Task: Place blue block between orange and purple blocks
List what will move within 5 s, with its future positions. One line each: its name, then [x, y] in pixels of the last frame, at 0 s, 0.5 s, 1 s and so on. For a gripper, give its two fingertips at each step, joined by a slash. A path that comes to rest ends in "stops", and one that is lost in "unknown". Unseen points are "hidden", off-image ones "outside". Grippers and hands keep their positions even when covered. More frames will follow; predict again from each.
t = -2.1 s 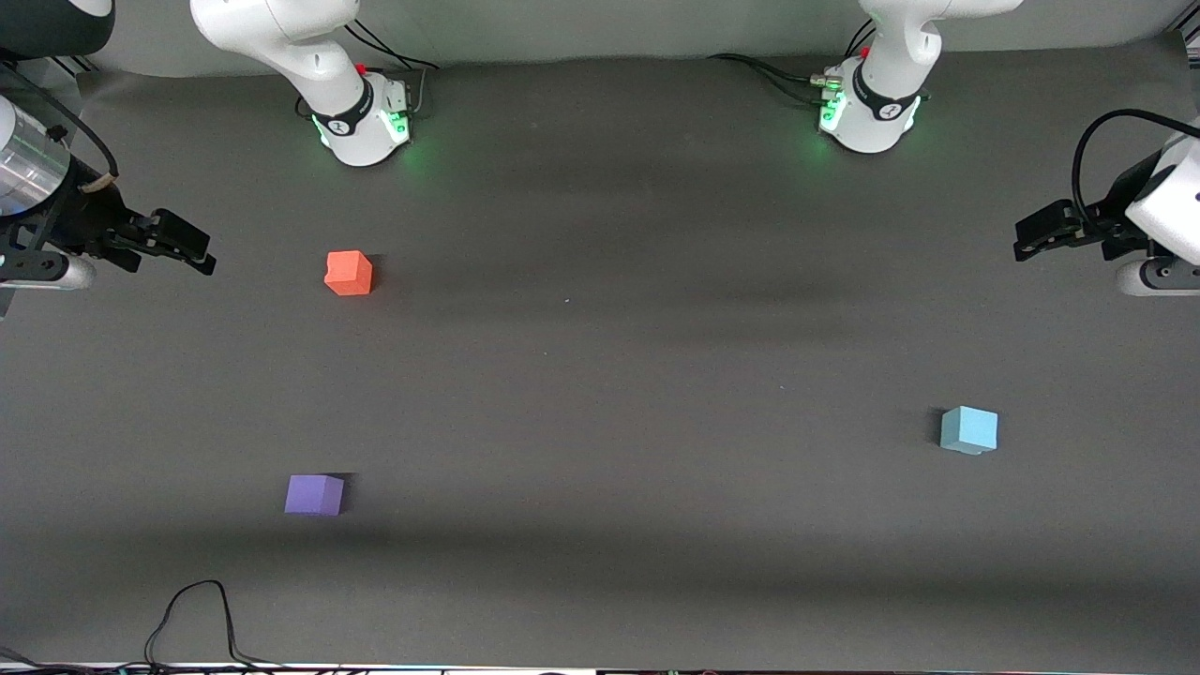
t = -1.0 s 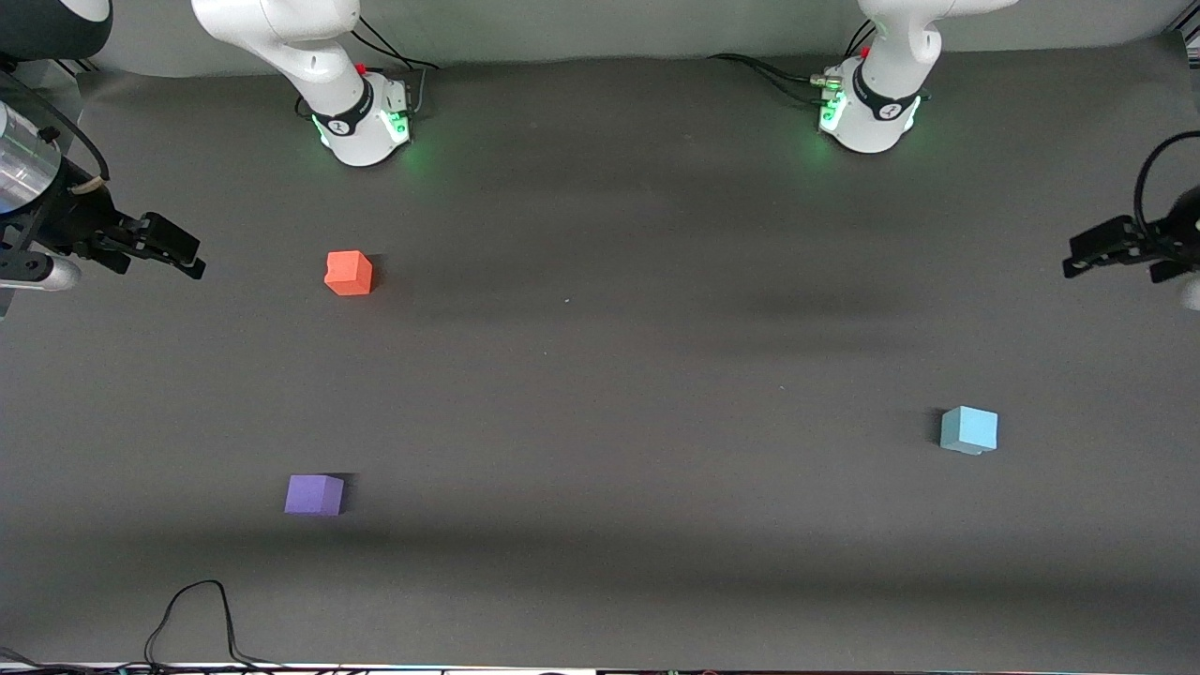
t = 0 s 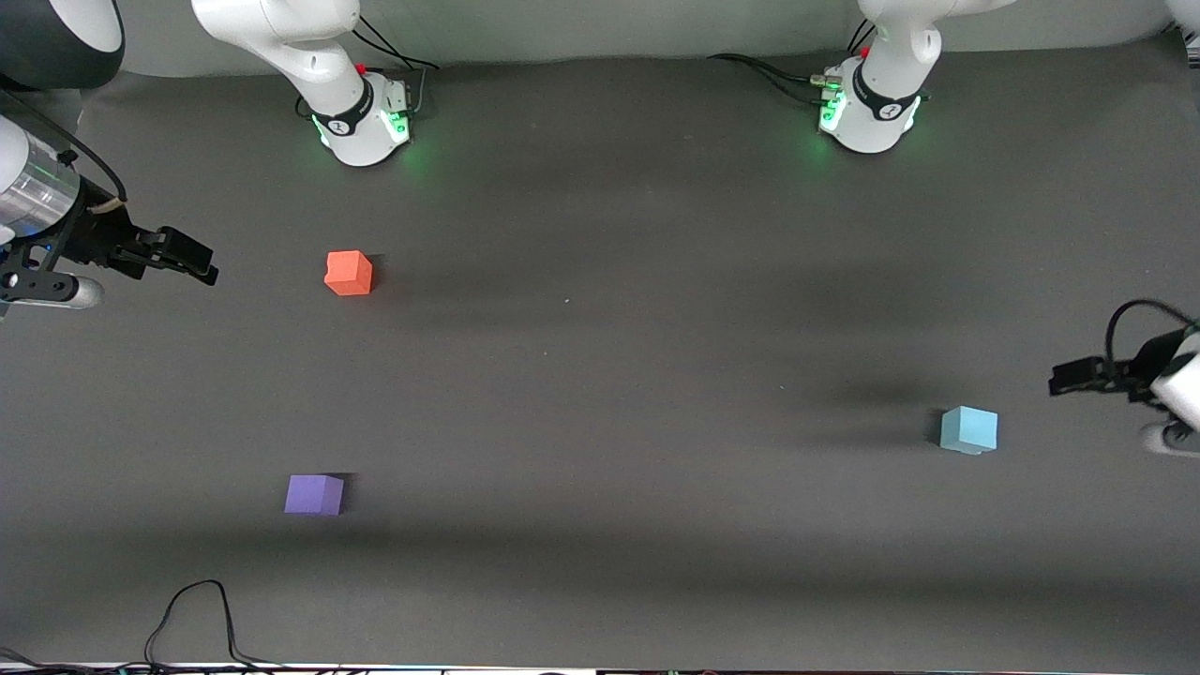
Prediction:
light blue block: [969, 429] [969, 429] [969, 429] [978, 428] [998, 425] [882, 391] [721, 348] [625, 331] [572, 323] stops
robot's left gripper: [1054, 390]/[1127, 396] [978, 430]/[1036, 435] [943, 431]/[997, 436] [953, 435]/[985, 438] [976, 433]/[1008, 436] [945, 408]/[981, 406] [688, 347]/[722, 343] [568, 314]/[596, 312] [556, 329]/[584, 327] [558, 342]/[609, 337] [735, 382]/[797, 377]
robot's right gripper: [145, 272]/[211, 278] [140, 274]/[206, 281] [143, 275]/[208, 281] [142, 278]/[207, 284] [140, 276]/[205, 282] [136, 277]/[202, 283] [144, 279]/[209, 285] [144, 279]/[209, 285] [150, 281]/[214, 287] [154, 283]/[218, 289] [201, 295]/[267, 294]

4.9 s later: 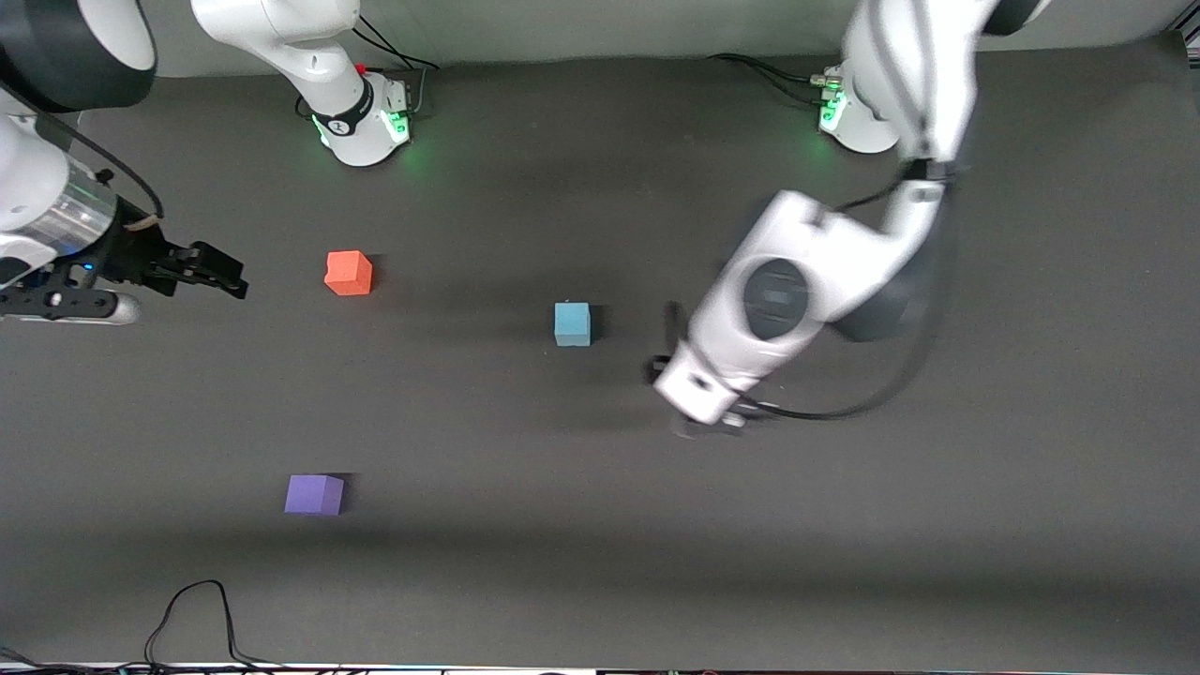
light blue block: [572, 323] [572, 323] [572, 323] [572, 323] [572, 323] [556, 331] [456, 351] [339, 377] [329, 386] [338, 386] [339, 386]
robot's left gripper: [666, 380]/[727, 373] [893, 346]/[961, 343] [985, 298]/[1060, 297] [1012, 264]/[1092, 264] stops
robot's right gripper: [177, 289]/[242, 292] [342, 314]/[405, 311] [504, 322]/[561, 320] [542, 328]/[592, 330] [538, 317]/[585, 321] [546, 325]/[574, 327] [458, 344]/[489, 344] [279, 372]/[310, 370] [316, 383]/[344, 380] [304, 385]/[349, 383] [252, 384]/[305, 380]

